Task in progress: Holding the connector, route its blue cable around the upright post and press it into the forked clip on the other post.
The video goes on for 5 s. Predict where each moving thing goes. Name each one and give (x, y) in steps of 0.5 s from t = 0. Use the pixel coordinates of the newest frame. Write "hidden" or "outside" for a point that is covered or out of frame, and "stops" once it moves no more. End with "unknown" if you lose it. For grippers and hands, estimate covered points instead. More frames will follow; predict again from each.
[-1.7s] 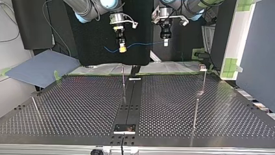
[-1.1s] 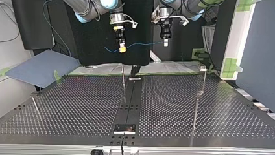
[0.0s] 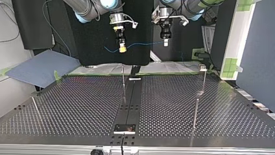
blue cable: (147, 44) (147, 44) (147, 44) (147, 44) (147, 44) (147, 44) (147, 46) (148, 48) (149, 52) (150, 57) (153, 66)
robot's left gripper: (166, 45) (166, 45) (166, 45) (166, 45) (166, 45) (166, 45) (169, 43) (168, 44) (168, 51) (174, 51) (180, 55)
robot's right gripper: (123, 49) (123, 49) (123, 49) (123, 49) (123, 49) (123, 49) (123, 52) (124, 51) (125, 57) (124, 68) (124, 76)

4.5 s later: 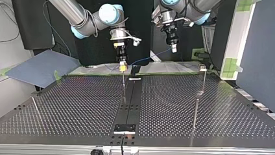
blue cable: (150, 57) (153, 66) (156, 74) (164, 81) (170, 90) (174, 100) (178, 105) (175, 105) (173, 101) (172, 98) (170, 93)
robot's left gripper: (174, 51) (180, 55) (193, 66) (208, 78) (222, 96) (232, 115) (233, 117) (219, 112) (213, 110) (208, 110) (210, 109)
robot's right gripper: (124, 68) (124, 76) (126, 84) (129, 89) (133, 96) (135, 101) (136, 103) (137, 101) (138, 93) (139, 86) (138, 78)

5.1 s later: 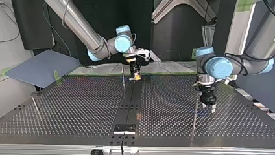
blue cable: (170, 92) (169, 88) (168, 85) (167, 83) (165, 82) (164, 81) (163, 80) (163, 80) (164, 79) (163, 77) (160, 74)
robot's left gripper: (210, 109) (210, 109) (210, 109) (210, 109) (211, 109) (212, 109) (212, 108) (212, 107) (213, 107) (212, 106) (202, 105)
robot's right gripper: (138, 76) (134, 66) (131, 57) (124, 54) (118, 49) (113, 51) (109, 51) (108, 53) (104, 58) (100, 56) (99, 56)

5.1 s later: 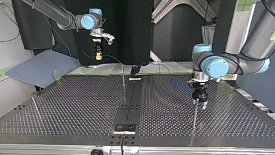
robot's left gripper: (200, 105) (196, 101) (205, 96) (215, 91) (225, 96) (229, 90) (215, 81) (206, 72) (202, 63) (206, 56) (206, 55)

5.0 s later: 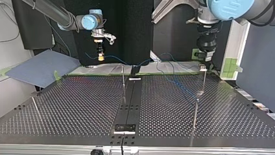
robot's left gripper: (206, 55) (206, 58) (203, 63) (196, 66) (193, 77) (207, 98) (225, 106) (225, 91) (216, 89) (211, 89) (202, 90)

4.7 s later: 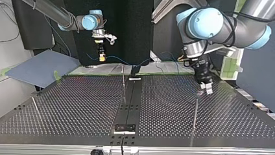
blue cable: (158, 69) (158, 69) (158, 69) (158, 70) (159, 74) (160, 78) (161, 76) (160, 75) (160, 74) (160, 73) (158, 75)
robot's left gripper: (207, 89) (200, 90) (193, 90) (192, 94) (194, 103) (205, 116) (206, 119) (200, 118) (190, 115) (190, 114) (184, 112)

